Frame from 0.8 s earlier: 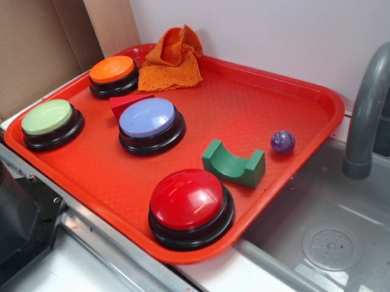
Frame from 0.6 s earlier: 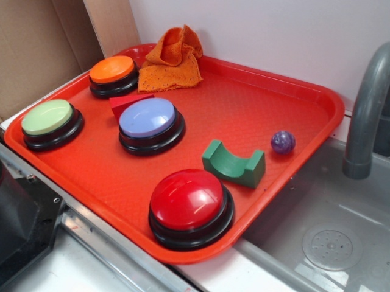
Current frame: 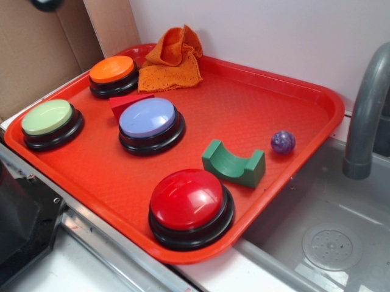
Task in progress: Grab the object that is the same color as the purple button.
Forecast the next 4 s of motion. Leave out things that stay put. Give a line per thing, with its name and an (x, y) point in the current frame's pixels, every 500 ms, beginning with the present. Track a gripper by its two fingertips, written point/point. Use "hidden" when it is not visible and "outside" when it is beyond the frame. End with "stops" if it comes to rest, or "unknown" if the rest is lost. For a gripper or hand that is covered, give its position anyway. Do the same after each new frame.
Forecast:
robot's right gripper: outside/(54, 4) (130, 13)/(140, 35) (218, 50)/(215, 78) (269, 88)/(256, 117) (299, 116)/(280, 146) (303, 134)/(284, 162) (289, 136)/(277, 156) (278, 133)/(269, 151) (238, 54)/(241, 70)

